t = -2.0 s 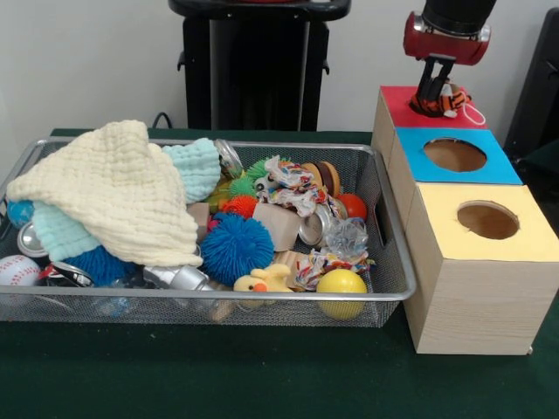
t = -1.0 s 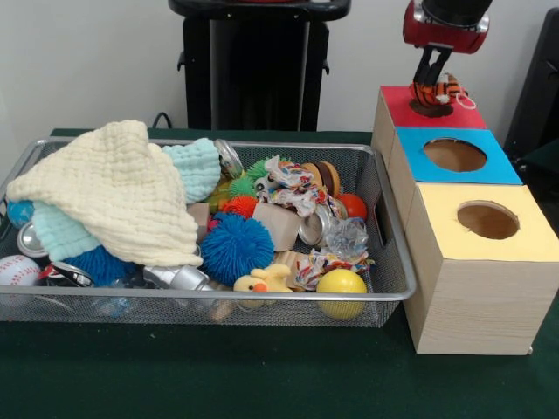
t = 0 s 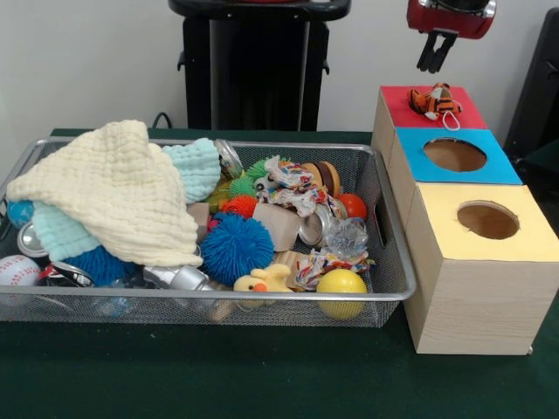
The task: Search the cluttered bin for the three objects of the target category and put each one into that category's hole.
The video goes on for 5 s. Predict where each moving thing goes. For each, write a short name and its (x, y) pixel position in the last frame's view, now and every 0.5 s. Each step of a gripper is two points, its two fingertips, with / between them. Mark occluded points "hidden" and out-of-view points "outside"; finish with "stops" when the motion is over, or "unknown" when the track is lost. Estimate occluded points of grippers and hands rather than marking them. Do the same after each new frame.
gripper: (421, 69)/(421, 69) (422, 69)/(422, 69) (426, 73)/(426, 73) (427, 76)/(427, 76) (429, 80)/(429, 80) (435, 81)/(435, 81) (437, 81)/(437, 81) (448, 76)/(448, 76) (458, 75)/(458, 75) (450, 78)/(450, 78) (439, 80)/(439, 80)

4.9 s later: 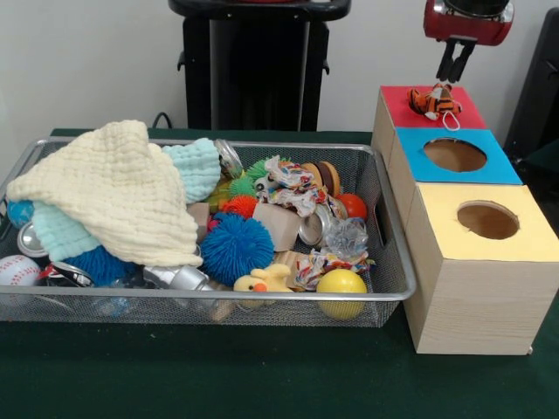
gripper: (441, 79)/(441, 79) (436, 90)/(436, 90) (434, 102)/(434, 102) (432, 101)/(432, 101) (435, 95)/(435, 95) (441, 87)/(441, 87) (443, 84)/(443, 84) (437, 84)/(437, 84) (426, 84)/(426, 84) (421, 96)/(421, 96) (414, 108)/(414, 108)

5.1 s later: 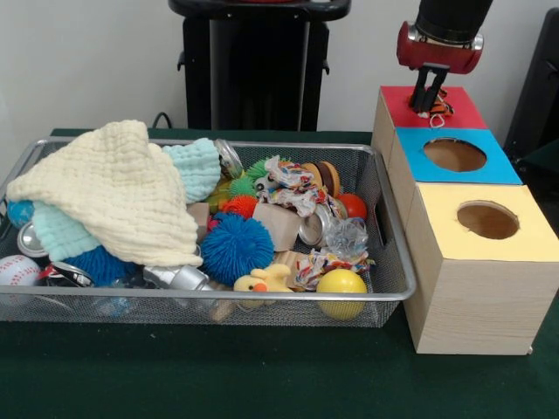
gripper: (414, 108)/(414, 108) (414, 108)/(414, 108) (413, 112)/(413, 112) (414, 114)/(414, 114) (414, 114)/(414, 114) (414, 114)/(414, 114) (414, 114)/(414, 114) (413, 112)/(413, 112) (379, 98)/(379, 98) (359, 90)/(359, 90) (364, 72)/(364, 72)

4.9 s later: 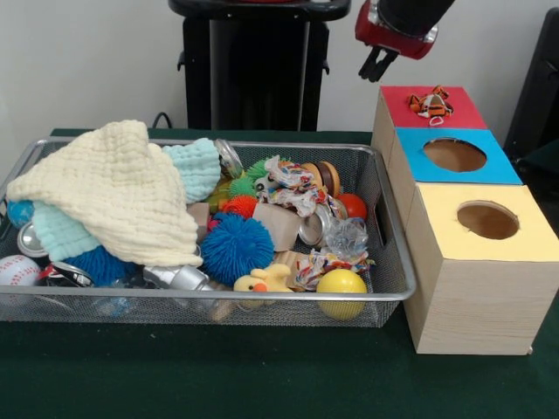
gripper: (361, 81)/(361, 81) (372, 54)/(372, 54) (377, 50)/(377, 50) (390, 51)/(390, 51) (409, 58)/(409, 58) (414, 77)/(414, 77) (409, 94)/(409, 94) (416, 89)/(416, 89) (431, 74)/(431, 74) (434, 71)/(434, 71) (429, 82)/(429, 82)

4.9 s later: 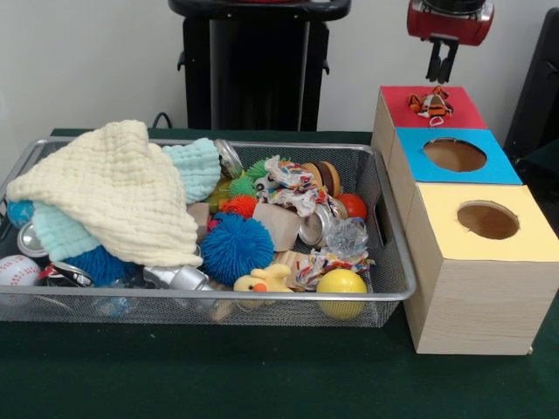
gripper: (429, 82)/(429, 82) (414, 103)/(414, 103) (405, 111)/(405, 111) (418, 101)/(418, 101) (426, 81)/(426, 81) (426, 80)/(426, 80) (424, 79)/(424, 79) (421, 83)/(421, 83) (426, 84)/(426, 84) (432, 83)/(432, 83) (438, 84)/(438, 84)

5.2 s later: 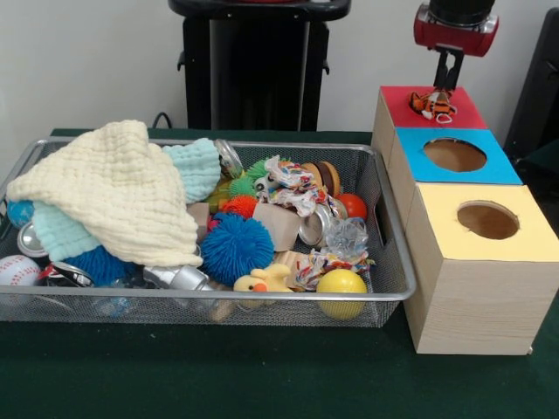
gripper: (437, 88)/(437, 88) (424, 106)/(424, 106) (421, 109)/(421, 109) (421, 110)/(421, 110) (428, 82)/(428, 82) (435, 19)/(435, 19) (410, 27)/(410, 27) (334, 100)/(334, 100) (266, 142)/(266, 142) (244, 169)/(244, 169) (259, 203)/(259, 203)

